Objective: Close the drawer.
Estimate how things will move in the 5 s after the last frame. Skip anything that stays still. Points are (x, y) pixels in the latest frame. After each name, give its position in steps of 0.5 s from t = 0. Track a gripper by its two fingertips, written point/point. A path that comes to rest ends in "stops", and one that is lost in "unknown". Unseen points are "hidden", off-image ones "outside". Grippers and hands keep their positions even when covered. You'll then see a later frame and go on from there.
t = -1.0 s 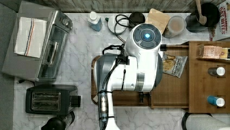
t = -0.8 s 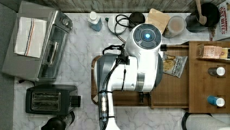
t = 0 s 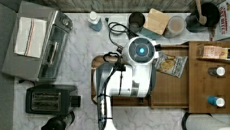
wooden drawer with black handle: (170, 76) (170, 76) (170, 76) (170, 76) (170, 76) (174, 76) (180, 76) (198, 76) (205, 76) stops
gray potato chip bag: (170, 64) (170, 64) (170, 64) (170, 64) (170, 64) (174, 64) (180, 64) hidden hidden hidden hidden
gripper: (130, 58)/(128, 56) (129, 71)/(126, 70) (127, 72)/(125, 72) (128, 73)/(125, 73) (133, 74)/(130, 74) (143, 74)/(140, 75) (151, 74)/(148, 74) (169, 74)/(166, 74) (176, 75)/(173, 75) stops

